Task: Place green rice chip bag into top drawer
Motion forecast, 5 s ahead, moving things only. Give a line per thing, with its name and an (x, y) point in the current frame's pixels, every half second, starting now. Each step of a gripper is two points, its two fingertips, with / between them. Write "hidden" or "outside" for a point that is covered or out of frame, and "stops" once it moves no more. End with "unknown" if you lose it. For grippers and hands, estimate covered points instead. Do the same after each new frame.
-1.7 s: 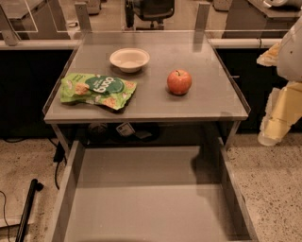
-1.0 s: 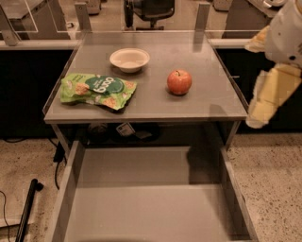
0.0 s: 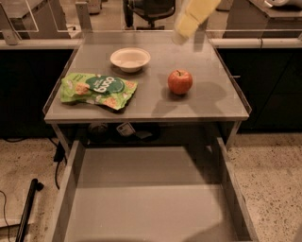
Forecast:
robot gripper: (178, 42)/(174, 0) (161, 47)/(157, 0) (143, 52)/(141, 0) (123, 98)/(121, 31) (119, 119)/(117, 49) (102, 124)/(102, 59) (96, 123)/(98, 65) (99, 120)/(103, 67) (100, 118)/(107, 69) (97, 119)/(105, 71) (92, 122)/(98, 73)

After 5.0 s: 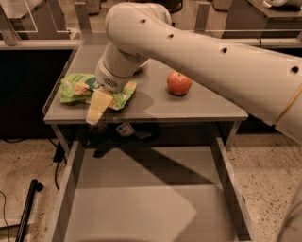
green rice chip bag: (98, 91) (98, 91) (98, 91) (96, 91) (95, 90) (94, 90) (95, 91) (101, 92) (121, 93) (141, 100) (157, 117)
robot gripper: (92, 122)/(98, 73) (93, 120)/(99, 74) (94, 119)/(100, 75) (96, 110)/(99, 81) (98, 105)/(98, 86) (99, 103)/(98, 89) (101, 100)/(100, 88) (109, 95)/(109, 84) (132, 93)/(131, 82) (153, 98)/(152, 85) (170, 113)/(168, 98)

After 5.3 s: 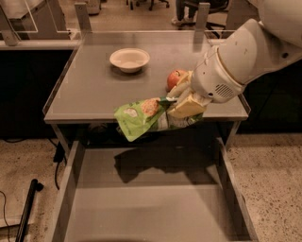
green rice chip bag: (157, 117) (157, 128) (158, 151) (159, 165) (162, 170) (163, 170) (161, 176) (157, 183) (156, 187) (157, 188) (159, 190)
robot gripper: (170, 113)/(168, 98) (170, 125)/(168, 109) (171, 148)/(169, 134) (170, 163)/(169, 150) (171, 170)/(171, 158) (172, 172)/(173, 160) (171, 177)/(172, 165) (167, 182)/(168, 169) (165, 185)/(167, 172) (165, 185)/(166, 172) (165, 197)/(170, 163)

